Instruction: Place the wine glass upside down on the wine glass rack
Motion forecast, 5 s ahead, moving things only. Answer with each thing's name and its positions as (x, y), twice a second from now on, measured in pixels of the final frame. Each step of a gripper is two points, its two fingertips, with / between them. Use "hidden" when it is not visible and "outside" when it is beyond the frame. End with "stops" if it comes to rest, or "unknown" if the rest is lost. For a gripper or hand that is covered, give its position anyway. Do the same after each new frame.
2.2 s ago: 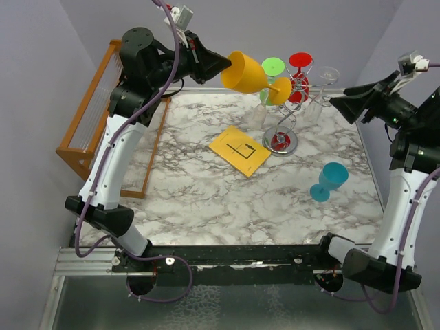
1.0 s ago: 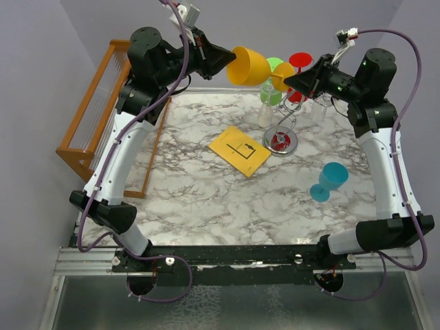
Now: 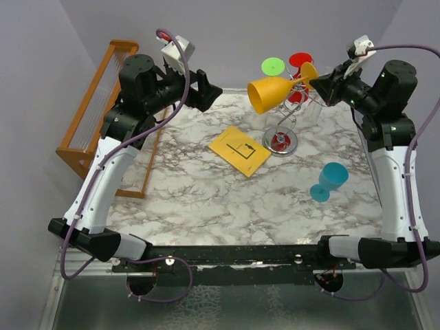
orange-yellow wine glass: (279, 90) (294, 122) (300, 122) (297, 120) (293, 118) (288, 119) (285, 121) (283, 124) (285, 125) stops
robot's left gripper: (201, 76)/(222, 89) (198, 84)/(220, 99) (195, 84)/(217, 99) (194, 84)/(216, 98) (192, 82)/(215, 96) (192, 81)/(215, 96) (192, 82)/(215, 96) (193, 82)/(215, 97) (194, 84)/(216, 99) stops
robot's right gripper: (311, 80)/(312, 80) (321, 98)/(322, 97) (321, 98)/(321, 96) (315, 95)/(315, 94) (309, 93)/(309, 91) (302, 94)/(302, 93) (296, 96)/(296, 95) (295, 99)/(295, 98) (300, 101)/(301, 99) (307, 107)/(308, 103) (306, 114)/(309, 104)

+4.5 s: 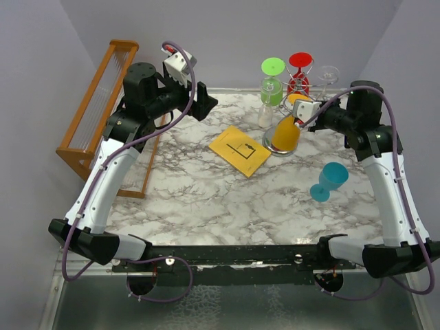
blue wine glass: (329, 181) (329, 181) (329, 181) (329, 181) (325, 181) (311, 181) (297, 156) (288, 126) (282, 119) (277, 113) (273, 108)
robot's left gripper: (196, 85)/(217, 100) (196, 86)/(217, 101) (197, 90)/(218, 105) (199, 94)/(219, 109) (200, 94)/(219, 109) (200, 95)/(220, 110) (205, 101)/(223, 114) (224, 107)/(236, 116) (237, 116)/(245, 120) (236, 112)/(246, 118) (239, 111)/(244, 114)
robot's right gripper: (307, 107)/(308, 104) (306, 114)/(309, 104) (327, 147)/(342, 133) (337, 171)/(352, 166) (337, 172)/(341, 171) (318, 172)/(319, 171) (311, 141)/(311, 140) (301, 107)/(302, 106) (295, 95)/(295, 93) (289, 91)/(290, 90) (287, 92)/(288, 91)

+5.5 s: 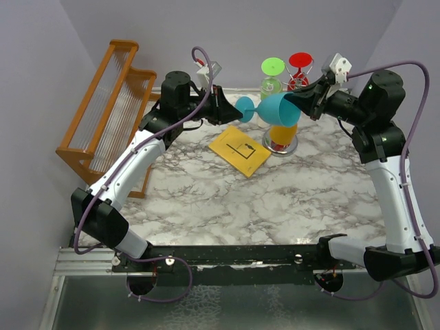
blue wine glass: (271, 110) (259, 116) (252, 139) (250, 168) (246, 176) (249, 175) (281, 164) (317, 152) (332, 131) (330, 117) (325, 110)
robot's left gripper: (242, 114)/(243, 115) (232, 109)/(232, 109) (223, 114)/(223, 115) (235, 140)/(235, 140) (236, 144)/(236, 145) (235, 138)/(234, 152) (219, 123)/(223, 152) (218, 117)/(226, 145) stops
robot's right gripper: (285, 95)/(286, 93) (280, 110)/(289, 92) (282, 122)/(288, 100) (255, 143)/(255, 125) (246, 145)/(246, 138) (250, 142)/(250, 140) (295, 136)/(295, 135) (346, 133)/(347, 132) (356, 109)/(356, 108) (353, 92)/(354, 91) (343, 87)/(344, 86)

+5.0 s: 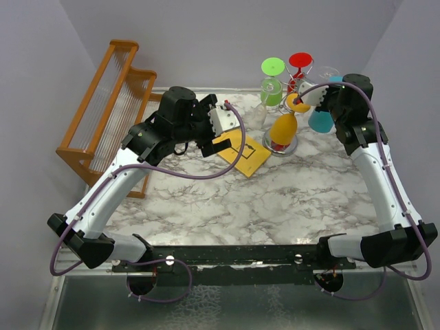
blue wine glass: (325, 110) (318, 109) (314, 115) (314, 118) (317, 121) (320, 127) (318, 121) (317, 118) stops
robot's left gripper: (218, 116)/(227, 144) (218, 116)/(227, 144) (218, 116)/(227, 144) (218, 115)/(226, 143) (217, 116)/(226, 144) (217, 118)/(225, 145) (217, 117)/(225, 145) (216, 117)/(225, 145) (205, 109)/(220, 135) (161, 85)/(190, 100) (142, 91)/(173, 98)
robot's right gripper: (343, 87)/(343, 86) (333, 85)/(334, 84) (327, 90)/(327, 89) (329, 93)/(329, 92) (333, 97)/(334, 96) (336, 103)/(336, 101) (334, 111)/(337, 103) (336, 125)/(346, 100) (336, 126)/(359, 100) (340, 107)/(375, 92) (334, 96)/(370, 86)

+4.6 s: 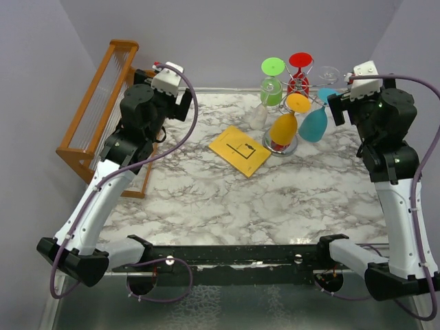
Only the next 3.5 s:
robot's left gripper: (153, 84)/(184, 96) (141, 92)/(173, 99) (132, 93)/(165, 100) (125, 102)/(159, 108) (128, 106)/(160, 111) stops
robot's right gripper: (341, 101)/(378, 89) (331, 97)/(366, 87) (331, 102)/(367, 90) (335, 112)/(372, 100) (335, 119)/(370, 110) (335, 122)/(370, 113) stops

